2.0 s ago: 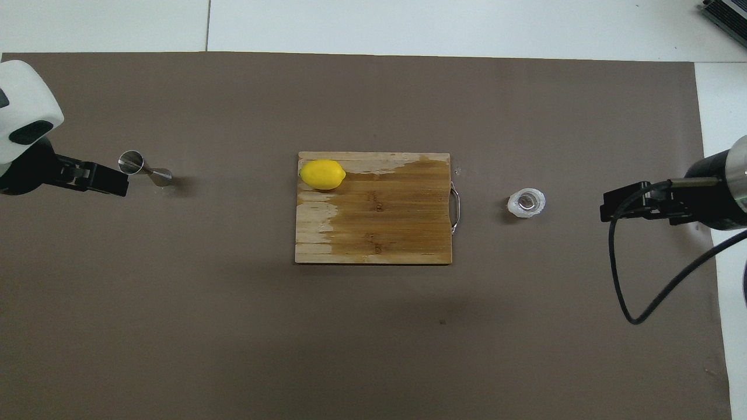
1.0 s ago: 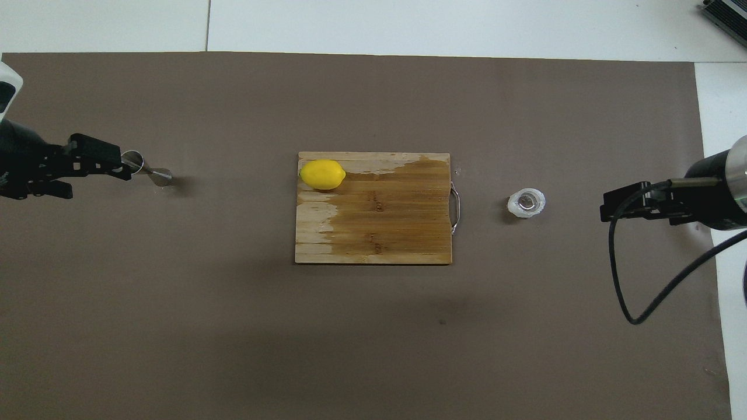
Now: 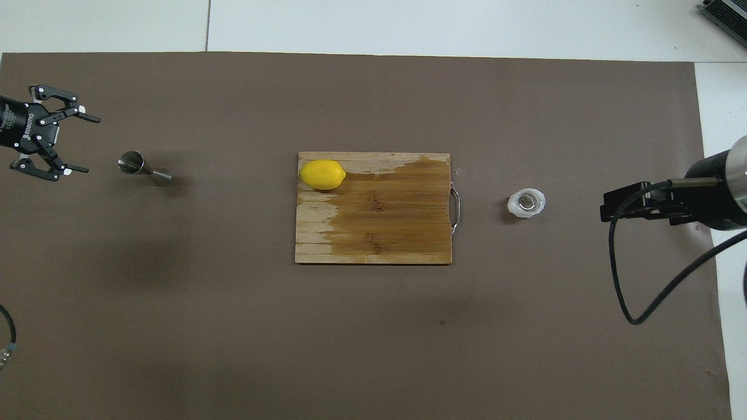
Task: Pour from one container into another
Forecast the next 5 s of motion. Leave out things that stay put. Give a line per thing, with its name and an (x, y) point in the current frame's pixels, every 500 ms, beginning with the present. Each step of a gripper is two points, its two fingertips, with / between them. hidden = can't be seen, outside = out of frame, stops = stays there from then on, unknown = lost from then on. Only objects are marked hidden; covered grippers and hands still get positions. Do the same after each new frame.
metal jigger: (145, 169) (145, 169) (145, 169) (145, 169) (145, 168) (154, 158) (227, 138) (323, 146) (389, 183) stops
robot's left gripper: (92, 121)/(82, 168) (115, 138)/(114, 179) (128, 156)/(132, 196) (138, 156)/(147, 195) (146, 160)/(154, 186) (150, 153)/(154, 163) (232, 132)/(236, 142) (324, 134)/(329, 144) (394, 169)/(399, 180) (392, 178)/(397, 189) (384, 170)/(389, 180)

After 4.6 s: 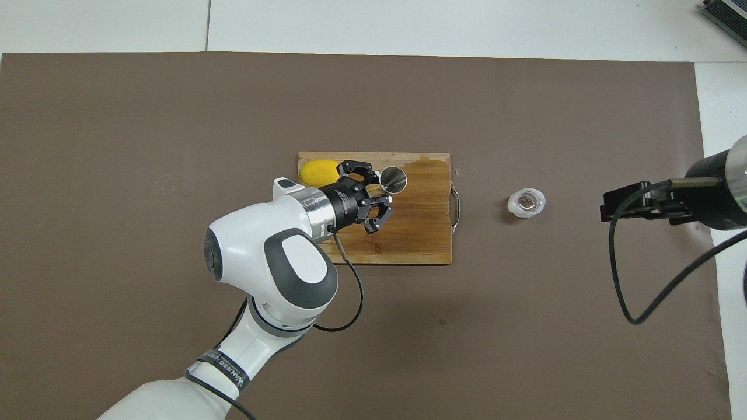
metal jigger: (391, 187) (391, 189) (392, 191) (388, 195) (379, 200) (375, 202) (369, 201) stops
robot's left gripper: (388, 174)/(393, 185) (386, 171)/(391, 181) (393, 176)/(396, 184) (395, 183)/(398, 188) (391, 186)/(394, 191) (384, 177)/(397, 199) (358, 161)/(382, 199) (348, 152)/(374, 192) (357, 149)/(385, 190) (367, 129)/(382, 177) (363, 113)/(351, 157)

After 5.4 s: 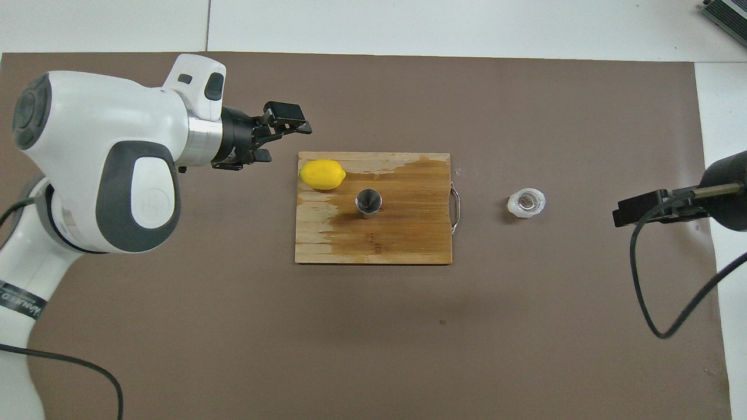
small clear glass: (526, 203) (526, 203) (526, 203) (526, 203) (526, 203) (517, 195) (505, 185) (475, 176) (423, 183) (395, 192) (382, 198)
robot's left gripper: (308, 125)/(273, 153) (205, 159)/(154, 170) (155, 179)/(92, 181) (128, 179)/(61, 177) stops
robot's right gripper: (680, 214)/(618, 218) (680, 183)/(646, 222) (602, 168)/(598, 216) (552, 166)/(553, 208) (530, 177)/(532, 218) (514, 181)/(516, 220) (502, 187)/(503, 206) (461, 170)/(460, 191) (413, 175)/(413, 198) (397, 185)/(397, 208) (389, 184)/(390, 207)

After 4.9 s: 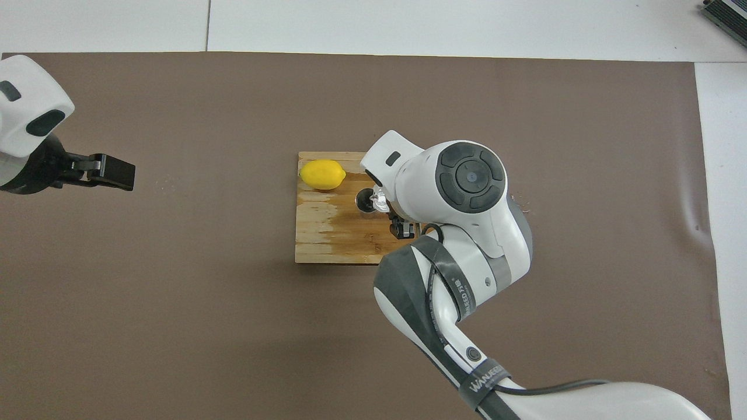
small clear glass: (382, 198) (382, 196) (381, 196) (376, 195) (382, 187) (412, 166) (456, 156) (505, 177) (519, 192) stops
robot's right gripper: (388, 186)/(389, 209) (390, 179)/(391, 202) (388, 178)/(389, 201) (380, 179)/(382, 203) (385, 172)/(386, 195) (398, 156)/(397, 180) (444, 145)/(442, 169) (492, 167)/(490, 188) (504, 186)/(503, 206) (517, 169)/(514, 209) (534, 175)/(524, 216)

